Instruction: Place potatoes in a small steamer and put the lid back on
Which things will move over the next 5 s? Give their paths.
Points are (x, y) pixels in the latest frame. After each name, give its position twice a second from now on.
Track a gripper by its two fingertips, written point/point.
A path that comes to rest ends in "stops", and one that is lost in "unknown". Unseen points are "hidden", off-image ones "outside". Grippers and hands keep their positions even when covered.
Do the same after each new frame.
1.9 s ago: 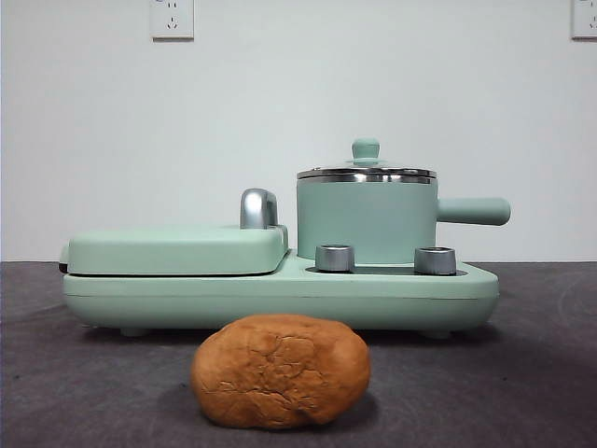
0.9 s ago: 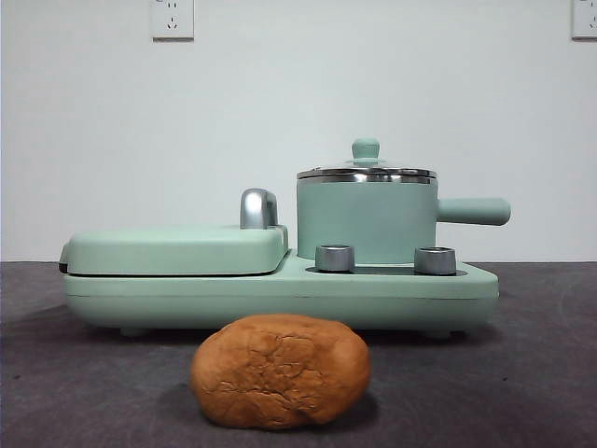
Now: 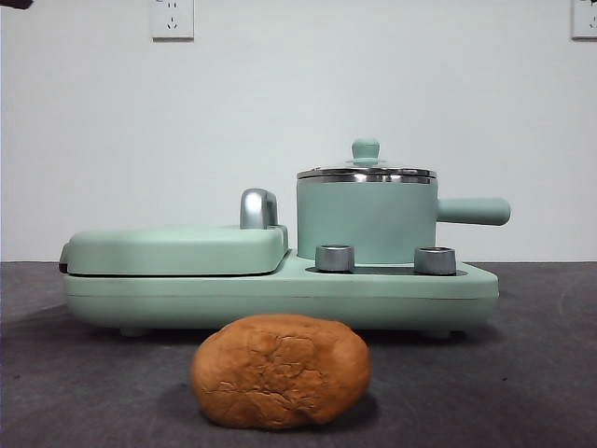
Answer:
glass lid with green knob: (367, 164) (367, 164) (367, 164) (367, 164) (367, 164) (367, 164) (367, 164) (367, 162) (357, 139) (321, 38) (247, 22)
left gripper: (31, 4)/(65, 0) (121, 11)/(160, 1) (246, 73)/(284, 58) (321, 113)/(359, 102) (352, 131)/(389, 123) (356, 148)/(390, 143) (365, 157)/(389, 155) (373, 155)/(388, 153) (363, 125)/(378, 122) (327, 13)/(344, 9) (259, 1)/(277, 1)

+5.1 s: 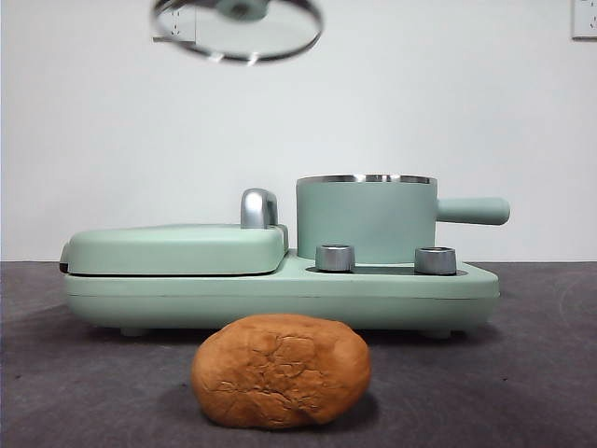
brown potato: (280, 371) (280, 371) (280, 371) (280, 371) (281, 360) (296, 217) (342, 90) (379, 122) (361, 167) hidden hidden
glass lid with green knob: (238, 20) (108, 54) (30, 43) (11, 36) stops
left gripper: (250, 0)/(269, 0) (124, 25)/(147, 20) (25, 7)/(47, 5) (4, 0)/(24, 0) stops
right gripper: outside (533, 49)/(554, 65) (402, 111)/(421, 127) (299, 274)/(342, 260) (285, 359)/(328, 338) (294, 206)/(341, 194) (331, 75)/(384, 70) (367, 114)/(406, 107) (351, 162)/(381, 156) (345, 198)/(373, 191) (360, 99)/(398, 101)

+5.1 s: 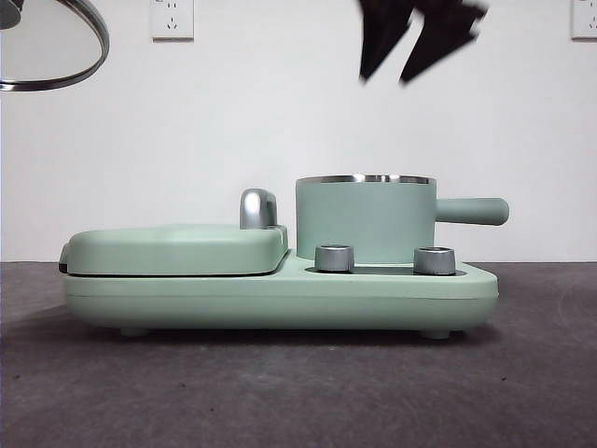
glass lid with green knob: (9, 37) (10, 38) (46, 44) (142, 59) (261, 108) (326, 126) (353, 150) (364, 157) (367, 163) stops
left gripper: (3, 2)/(23, 1) (3, 2)/(24, 1) (48, 16)/(70, 14) (155, 35)/(177, 33) (272, 88)/(289, 84) (335, 112)/(349, 108) (361, 138)/(376, 135) (372, 146)/(386, 143) (374, 155)/(389, 151) (369, 158)/(392, 154) (352, 156)/(401, 152)
right gripper: (363, 79)/(403, 82) (483, 47)/(528, 52) (547, 40)/(595, 45) outside outside outside outside outside outside outside outside

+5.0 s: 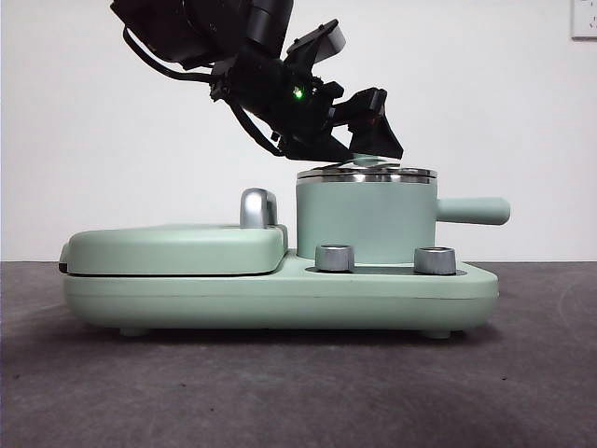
left gripper: (353, 158)/(402, 155) (330, 118)/(373, 96) (224, 98)/(266, 72) (96, 89)/(145, 54) (23, 102)/(75, 55) (27, 94)/(43, 79) (25, 78)/(30, 73) outside outside outside outside

